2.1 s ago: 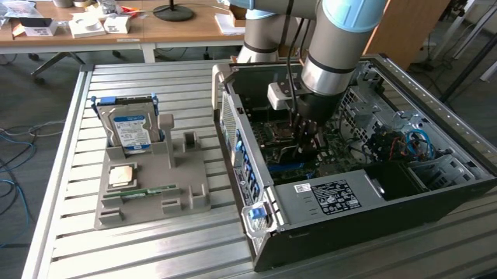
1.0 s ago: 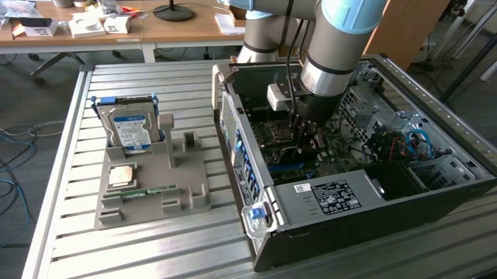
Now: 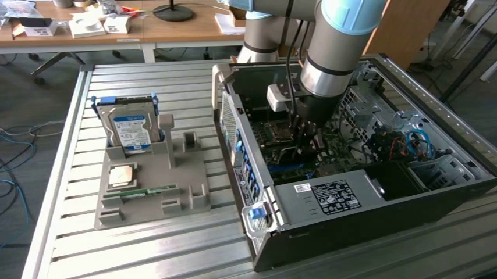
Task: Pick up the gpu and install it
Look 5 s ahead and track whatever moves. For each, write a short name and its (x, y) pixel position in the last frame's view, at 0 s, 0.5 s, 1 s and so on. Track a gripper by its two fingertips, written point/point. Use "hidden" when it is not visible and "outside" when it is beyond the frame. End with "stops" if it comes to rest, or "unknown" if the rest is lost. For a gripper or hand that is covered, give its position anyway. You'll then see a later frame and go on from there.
robot gripper: (297, 152)/(297, 155) (296, 152)/(297, 155) (296, 153)/(297, 156) (296, 153)/(297, 156) (296, 153)/(297, 156) (296, 152)/(297, 157) (295, 151)/(297, 158) (295, 149)/(298, 159) (295, 147)/(298, 157) (295, 143)/(299, 153) (296, 138)/(299, 149)

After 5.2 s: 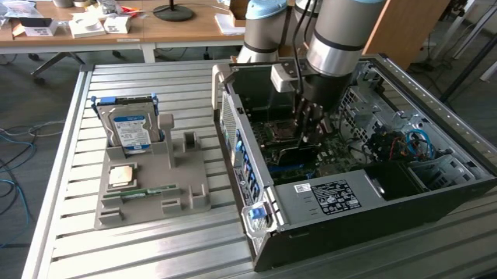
robot gripper: (296, 136)/(300, 146) (296, 135)/(300, 145) (297, 133)/(301, 143) (297, 131)/(301, 141) (298, 129)/(302, 139) (299, 127)/(303, 137) (299, 126)/(303, 136) stops

